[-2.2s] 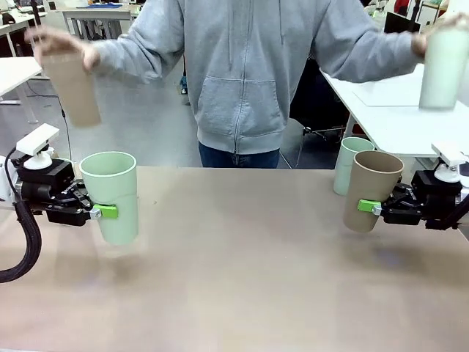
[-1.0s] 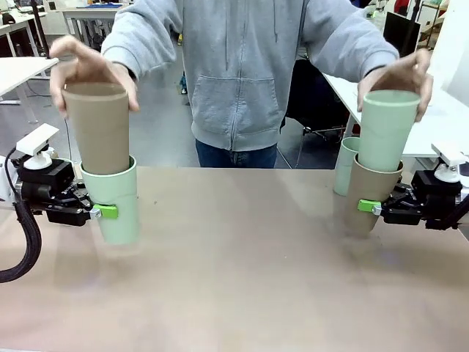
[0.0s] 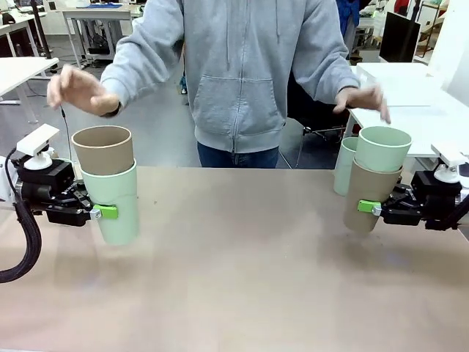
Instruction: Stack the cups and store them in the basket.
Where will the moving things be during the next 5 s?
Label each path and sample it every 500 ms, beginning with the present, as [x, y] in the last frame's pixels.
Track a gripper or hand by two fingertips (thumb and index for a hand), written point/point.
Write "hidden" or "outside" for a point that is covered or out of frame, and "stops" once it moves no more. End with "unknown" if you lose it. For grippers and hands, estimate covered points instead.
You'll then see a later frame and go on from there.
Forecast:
green cup: [64, 184] [64, 184] [61, 159] [65, 125] [84, 134] [103, 144] [104, 151] stops
green cup: [352, 166] [352, 166] [359, 127] [371, 80] [377, 114] [382, 147] stops
hand on the left: [94, 102]/[54, 105] [85, 147]/[48, 155] [82, 131]/[37, 128] [91, 100]/[31, 91] [114, 106]/[48, 101] [136, 112]/[64, 111] [144, 76]/[117, 93] [197, 157]/[188, 159] [196, 161]/[191, 163] [191, 162]/[186, 164] [187, 163]/[181, 164]
hand on the right: [335, 111]/[388, 122] [333, 148]/[362, 143] [343, 107]/[378, 108] [354, 56]/[403, 66] [355, 89]/[411, 97] [355, 122]/[418, 128] [355, 94]/[378, 101] [282, 162]/[288, 164] [282, 163]/[287, 166] [281, 159]/[286, 162] [281, 156]/[284, 158]

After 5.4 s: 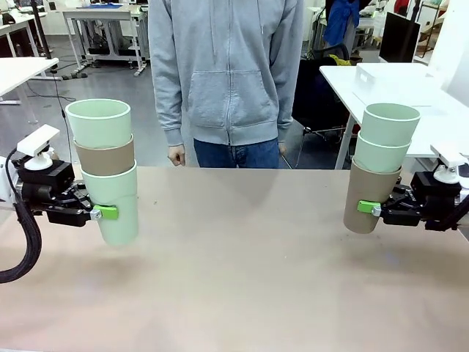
white plastic basket: [396, 84] [396, 84] [396, 84] [396, 84] [396, 84] [396, 84] [396, 84] [397, 83] [389, 71] [370, 67] [366, 71]
hand on the left: [183, 164]/[177, 165] [195, 160]/[190, 163] [214, 163]/[208, 166] [246, 161]/[240, 165] [302, 142]/[297, 146] [363, 109]/[358, 117] [420, 78]/[422, 85] [426, 70]/[445, 74] [426, 63]/[423, 72] [395, 61]/[392, 71] [377, 63]/[380, 71]
hand on the right: [280, 153]/[283, 155] [277, 154]/[281, 156] [280, 133]/[283, 136] outside outside outside outside [363, 62]/[363, 75] outside [358, 41]/[357, 50] [365, 45]/[361, 53]

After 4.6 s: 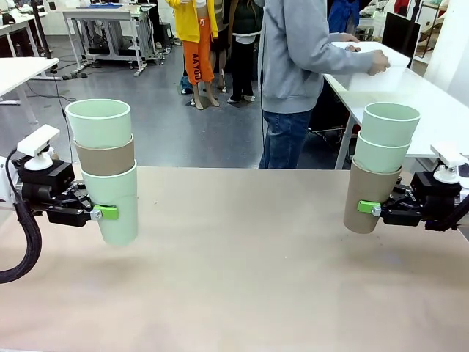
white plastic basket: [366, 67] [366, 72] [350, 89] [307, 115] [273, 126] [258, 143] [250, 168] [249, 181] [250, 182] [250, 184] [251, 187]
hand on the left: [387, 62]/[385, 70] [374, 63]/[378, 71] [343, 76]/[349, 87] [265, 101]/[268, 114] [210, 110]/[207, 118] [185, 117]/[186, 130] [169, 139]/[172, 152] [164, 153]/[168, 165] [165, 154]/[169, 167] [165, 156]/[169, 169] [170, 149]/[171, 161]
hand on the right: [358, 41]/[357, 50] [367, 45]/[362, 54] [372, 61]/[367, 71] [355, 87]/[350, 99] [331, 100]/[327, 114] [329, 115]/[325, 132] [331, 141]/[325, 155] [334, 155]/[326, 167] [334, 156]/[327, 168] [335, 158]/[327, 170] [336, 172]/[326, 183]

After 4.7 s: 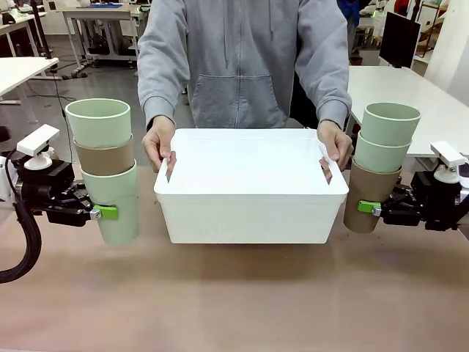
brown cup: [371, 191] [371, 191] [371, 191] [380, 160] [342, 138] [294, 148] [275, 173] [271, 189] [275, 196] [277, 199] [282, 207]
green cup: [377, 170] [377, 170] [377, 170] [388, 132] [339, 109] [280, 127] [255, 158] [248, 178] [251, 185] [254, 188] [258, 197]
green cup: [383, 148] [383, 148] [383, 148] [394, 103] [336, 78] [265, 104] [235, 142] [227, 166] [229, 175] [232, 178] [236, 188]
hand on the left: [166, 156]/[169, 169] [174, 144]/[172, 156] [176, 140]/[172, 154] [180, 139]/[177, 154] [181, 137]/[178, 151] [182, 134]/[179, 149] [181, 132]/[179, 146] [181, 132]/[178, 146] [182, 133]/[179, 146] [183, 133]/[180, 146] [184, 139]/[180, 151]
hand on the right: [335, 158]/[328, 171] [336, 181]/[325, 191] [334, 191]/[322, 201] [337, 189]/[325, 199] [338, 187]/[326, 195] [338, 183]/[326, 193] [337, 183]/[325, 193] [337, 186]/[325, 195] [338, 188]/[325, 197] stops
robot's right gripper: [350, 186]/[356, 205] [350, 186]/[356, 205] [350, 186]/[356, 205] [358, 157]/[366, 175] [328, 131]/[328, 149] [281, 145]/[276, 164] [268, 171]/[262, 191] [260, 192]/[255, 214] [265, 198]/[261, 220] [267, 201]/[264, 224] [264, 194]/[261, 219]

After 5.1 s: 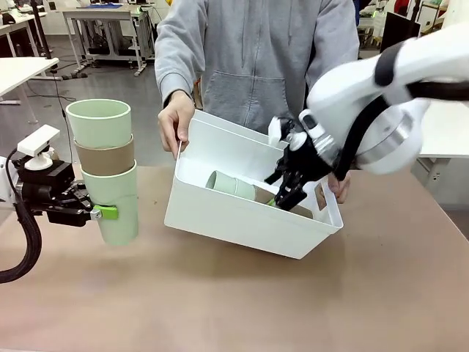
green cup: [112, 198] [112, 198] [112, 198] [112, 198] [112, 198] [112, 198] [112, 198] [112, 198] [112, 198] [112, 198] [103, 158]
brown cup: [108, 175] [108, 175] [108, 175] [108, 175] [108, 175] [108, 175] [108, 175] [108, 175] [108, 175] [108, 175] [101, 131]
green cup: [104, 151] [104, 151] [104, 151] [104, 151] [104, 151] [104, 151] [104, 151] [104, 151] [104, 151] [104, 151] [100, 102]
brown cup: [283, 209] [283, 210] [283, 208] [285, 201] [287, 196] [292, 194] [296, 192] [285, 197] [270, 203] [267, 205] [265, 205]
green cup: [259, 199] [260, 201] [261, 200] [263, 196] [265, 193] [269, 194] [273, 194] [262, 200] [246, 207] [243, 209] [241, 210]
green cup: [237, 191] [238, 193] [240, 194] [241, 191] [244, 191] [248, 193] [251, 196] [240, 203] [224, 211] [221, 213] [219, 213]
white plastic basket: [251, 186] [252, 182] [254, 178] [258, 174] [262, 171] [267, 171] [272, 171] [274, 172] [274, 174] stops
hand on the left: [184, 140]/[180, 152] [185, 137]/[181, 150] [183, 136]/[181, 149] [178, 137]/[179, 149] [176, 141]/[178, 152] [178, 150]/[181, 160] [180, 158]/[183, 168] [180, 165]/[185, 174] [180, 171]/[186, 179] stops
hand on the right: [335, 191]/[322, 199] [336, 188]/[324, 196] [339, 180]/[328, 189] [345, 163]/[335, 176] [350, 150]/[342, 165] [353, 141]/[347, 157] [356, 133]/[352, 150] stops
robot's left gripper: [119, 214]/[135, 190] [119, 213]/[135, 190] [119, 213]/[135, 190] [119, 213]/[135, 190] [119, 213]/[135, 190] [119, 213]/[135, 190] [119, 213]/[135, 190] [119, 213]/[135, 190] [119, 213]/[135, 190] [119, 213]/[135, 190] [111, 171]/[126, 150]
robot's right gripper: [265, 188]/[262, 213] [312, 125]/[314, 146] [442, 74]/outside [466, 81]/outside outside stops

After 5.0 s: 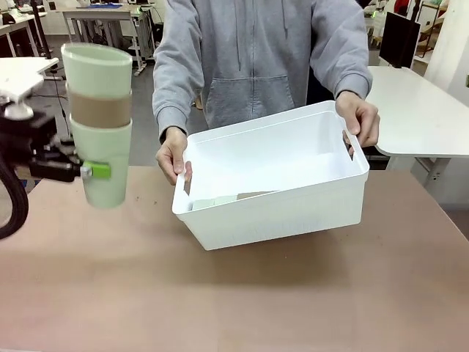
green cup: [103, 158] [154, 117] [201, 100] [229, 120] [236, 138] [233, 152] [233, 163] [238, 168] [239, 171] [234, 180] [230, 188]
brown cup: [101, 131] [166, 92] [221, 79] [251, 104] [258, 127] [253, 143] [254, 156] [258, 161] [258, 164] [254, 174] [250, 184]
green cup: [100, 102] [178, 66] [242, 57] [274, 88] [280, 115] [274, 134] [274, 148] [278, 153] [278, 156] [275, 168] [271, 180]
brown cup: [265, 205] [262, 207] stops
green cup: [241, 210] [238, 211] [235, 212] [234, 214] [234, 215] [235, 217] [236, 218] [236, 215] stops
green cup: [219, 213] [216, 215] [213, 217] [212, 218] [212, 219] [214, 221] [215, 222] [215, 219] stops
white plastic basket: [273, 176] [268, 177] [265, 178] [265, 180] [265, 180] stops
hand on the left: [179, 172]/[185, 181] [175, 174]/[181, 183] [172, 175]/[179, 183] [171, 175]/[178, 184] [171, 177]/[178, 185] [173, 180]/[180, 189] [175, 182]/[182, 190] [175, 179]/[182, 185] [175, 178]/[182, 184] stops
hand on the right: [355, 133]/[351, 150] [351, 135]/[347, 151] [349, 136]/[345, 153] [348, 137]/[344, 154] [347, 138]/[344, 155] [346, 139]/[343, 156] [344, 142]/[340, 157] [343, 139]/[339, 155] [343, 140]/[339, 156] [344, 142]/[341, 158] [346, 143]/[342, 159]
robot's left gripper: [111, 171]/[126, 150] [158, 115]/[163, 96] [215, 119]/[213, 100] [243, 142]/[239, 120] [246, 157]/[241, 134] [239, 173]/[234, 151] [241, 184]/[235, 161] [246, 188]/[239, 166] [250, 188]/[243, 164] [253, 185]/[245, 159] [244, 160]/[240, 136]

